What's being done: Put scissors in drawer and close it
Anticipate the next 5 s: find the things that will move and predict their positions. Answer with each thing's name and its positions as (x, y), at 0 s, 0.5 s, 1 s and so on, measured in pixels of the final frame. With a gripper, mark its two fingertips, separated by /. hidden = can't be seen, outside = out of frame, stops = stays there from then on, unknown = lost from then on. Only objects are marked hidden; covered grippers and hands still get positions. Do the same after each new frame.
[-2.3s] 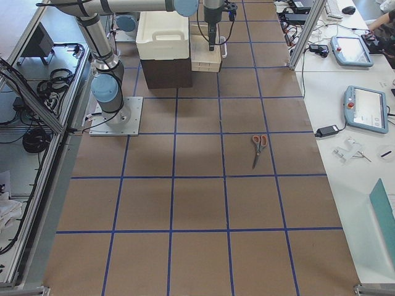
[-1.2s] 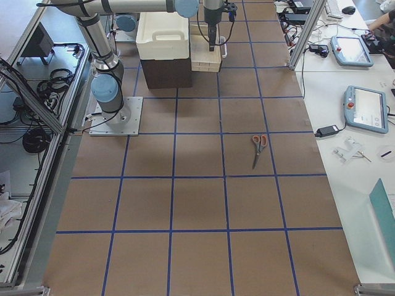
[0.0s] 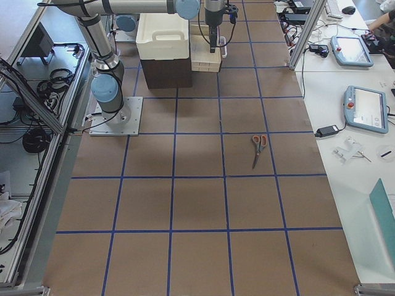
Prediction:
robot's right gripper: (212, 40)/(212, 52) (219, 56)/(224, 69) (232, 80)/(243, 91) (239, 105)/(254, 115) (246, 124)/(263, 132) (250, 134)/(267, 139) (252, 141)/(270, 146) (251, 144)/(269, 149) (251, 147)/(267, 151) (252, 148)/(267, 153) (253, 149)/(264, 153)

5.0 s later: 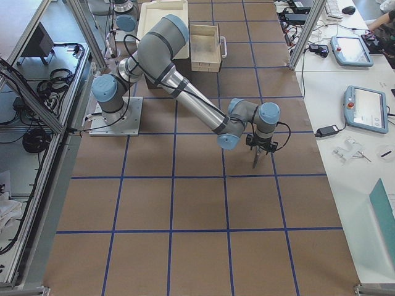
orange-handled scissors: (258, 149) (258, 147) (256, 135) (253, 104) (249, 73) (235, 52) (219, 32) (210, 36) (208, 42) (207, 48) (207, 48)
robot's right gripper: (252, 149)/(265, 153) (255, 151)/(260, 152) (255, 143)/(260, 145) (256, 117)/(261, 118) (248, 78)/(253, 79) (233, 47)/(238, 48) (216, 35)/(221, 36) (207, 37)/(211, 38) (205, 42)/(209, 42) (204, 39)/(216, 40) (212, 32)/(226, 38)

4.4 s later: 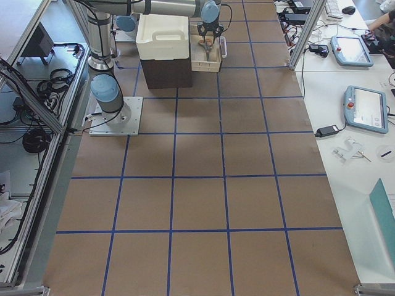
orange-handled scissors: (207, 48) (207, 48) (207, 49) (207, 49) (207, 49) (207, 49) (207, 49) (206, 49) (203, 48) (201, 48) (197, 47)
wooden drawer with white handle: (206, 48) (206, 48) (206, 48) (206, 48) (206, 48) (206, 48) (206, 48) (205, 48) (202, 47) (201, 47) (196, 47)
robot's left gripper: outside outside outside outside/(221, 1) (225, 17)/(229, 25) (231, 34)/(235, 43) (231, 46)/(235, 55) (227, 50)/(230, 60) (221, 48)/(224, 59) (220, 47)/(223, 57) (215, 43)/(217, 53)
robot's right gripper: (204, 40)/(214, 41) (210, 32)/(224, 37) (220, 34)/(229, 44) (223, 41)/(229, 51) (220, 41)/(223, 53) stops

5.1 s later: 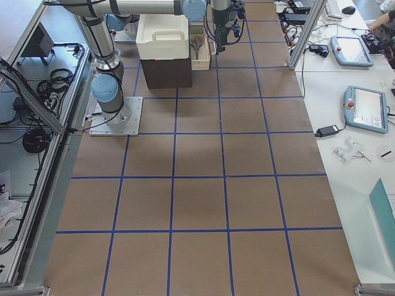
wooden drawer with white handle: (196, 47) (191, 47) (185, 47) (181, 47) (178, 47) stops
robot's left gripper: (214, 42)/(216, 53) (209, 41)/(211, 52) (203, 40)/(204, 52) (198, 38)/(199, 50) (197, 37)/(197, 49) (204, 33)/(205, 44) (212, 18)/(214, 28) (210, 8)/(211, 18) (205, 2)/(207, 11) outside outside

